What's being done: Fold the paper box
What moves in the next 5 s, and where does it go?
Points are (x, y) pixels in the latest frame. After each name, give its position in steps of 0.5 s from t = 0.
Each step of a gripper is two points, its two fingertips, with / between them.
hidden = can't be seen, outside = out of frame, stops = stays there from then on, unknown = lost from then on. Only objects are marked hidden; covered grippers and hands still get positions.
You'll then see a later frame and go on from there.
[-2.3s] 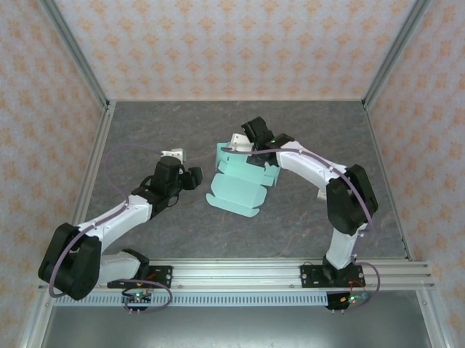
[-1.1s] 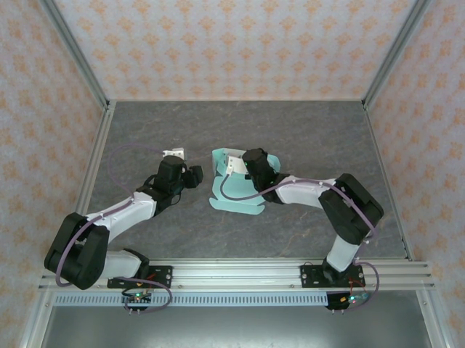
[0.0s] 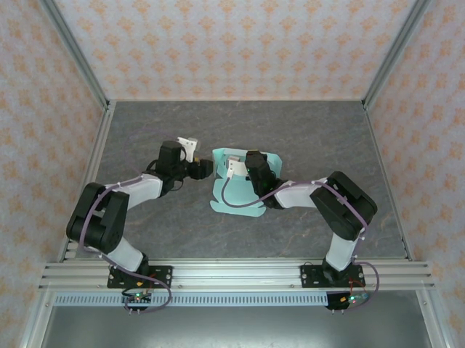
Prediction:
mint green paper box: (243, 181) (243, 177) (243, 175) (243, 176) (244, 177) (244, 176) (243, 175) (243, 173) stops
robot's left gripper: (199, 160)/(212, 164) (196, 146)/(212, 149) (211, 153)/(224, 159) (215, 154)/(224, 160) (220, 157)/(227, 163) (221, 157)/(227, 162) (222, 159)/(228, 163) (222, 156)/(229, 159) stops

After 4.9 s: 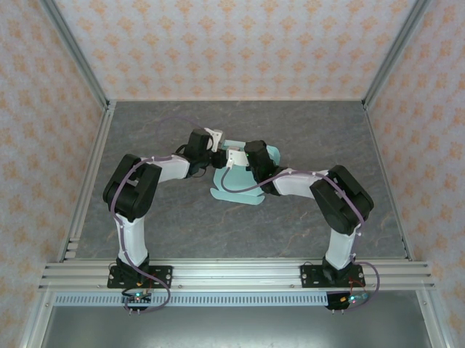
mint green paper box: (243, 171) (243, 170) (243, 170) (243, 170) (241, 169) (236, 169) (231, 169) (228, 173) (227, 176) stops
robot's left gripper: (222, 154)/(229, 155) (223, 153)/(228, 154) (223, 152)/(226, 152) (223, 152)/(225, 152) (224, 152)/(226, 152) (216, 149)/(218, 149) (211, 153)/(212, 153) (208, 157)/(209, 158) stops
robot's right gripper: (251, 144)/(251, 144) (251, 144)/(251, 144) (251, 144)/(251, 144) (250, 144)/(250, 144) (250, 143)/(250, 143) (250, 145)/(252, 138) (258, 143)/(270, 132) (245, 141)/(261, 139) (237, 143)/(251, 144) (236, 148)/(249, 151) (237, 150)/(244, 153)

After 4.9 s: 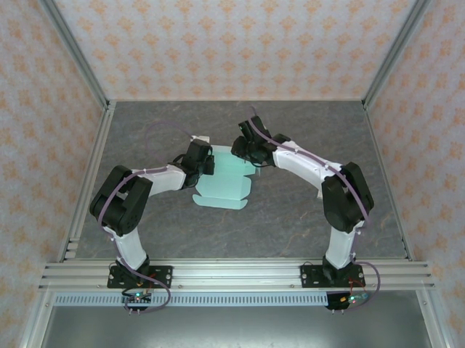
robot's right gripper: (236, 149)/(245, 153) (238, 149)/(243, 152) (240, 147)/(244, 151) (248, 155)/(262, 160) (241, 184)/(256, 185) (241, 172)/(257, 173) (237, 167)/(251, 169) (235, 168)/(245, 169) (235, 170)/(243, 170) (238, 169)/(251, 168) (264, 157)/(279, 156)

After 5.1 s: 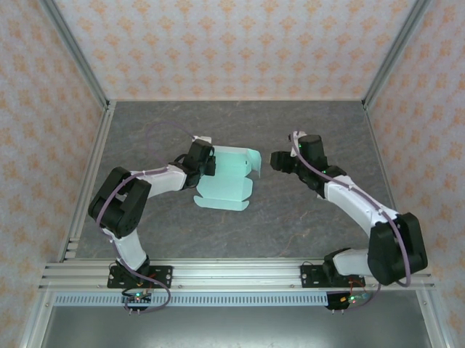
robot's right gripper: (273, 157)/(287, 157) (269, 167)/(281, 167) (260, 165)/(275, 159) (245, 170)/(259, 161) (242, 170)/(253, 162) (240, 171)/(250, 162) (239, 172)/(247, 165) (240, 167)/(247, 161) (240, 162)/(246, 158) (242, 154)/(246, 153) (245, 151)/(248, 151)

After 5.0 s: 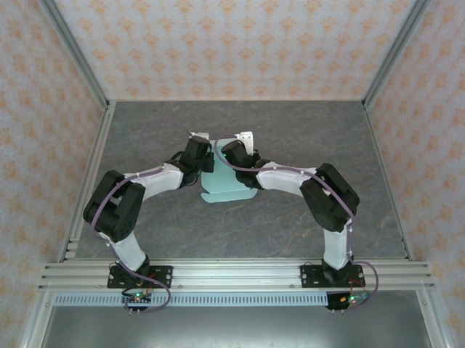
mint green paper box: (227, 171) (229, 170) (226, 173) (224, 175) (220, 181) (217, 187) (214, 192) stops
robot's left gripper: (206, 157)/(207, 157) (207, 156)/(208, 157) (207, 157)/(208, 157) (206, 159)/(208, 159) (206, 159)/(208, 159) (210, 165)/(211, 166) (203, 175)/(205, 175) (198, 179)/(199, 180) (201, 184)/(202, 185) (202, 181)/(207, 186) (205, 173)/(215, 183)
robot's right gripper: (245, 151)/(248, 151) (247, 150)/(251, 151) (246, 151)/(255, 152) (235, 154)/(255, 154) (239, 150)/(261, 147) (263, 144)/(285, 144) (265, 162)/(286, 163) (269, 163)/(290, 165) (271, 167)/(293, 168) (272, 169)/(293, 170) (259, 176)/(279, 175)

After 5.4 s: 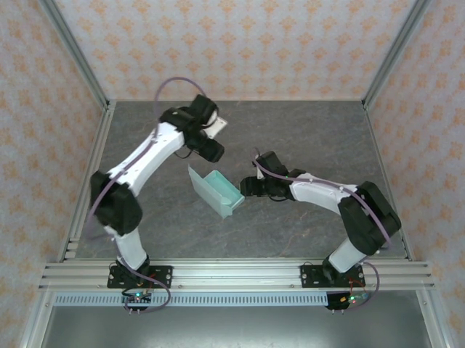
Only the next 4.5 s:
mint green paper box: (216, 192) (216, 192) (216, 192) (222, 190) (228, 188) (228, 188) (220, 181) (218, 177) stops
robot's left gripper: (203, 147)/(217, 156) (157, 175)/(168, 172) (184, 201)/(189, 199) (195, 196)/(198, 194) (215, 177)/(218, 175) (218, 155)/(222, 154) (182, 152)/(188, 149) (157, 180)/(166, 176) (163, 178)/(175, 175) (167, 180)/(180, 177)
robot's right gripper: (244, 188)/(258, 188) (236, 184)/(247, 184) (241, 184)/(251, 184) (247, 187)/(254, 187) (255, 199)/(260, 199) (248, 204)/(254, 205) (229, 209)/(234, 209) (228, 202)/(235, 201) (294, 179)/(314, 185) (313, 184)/(337, 192)

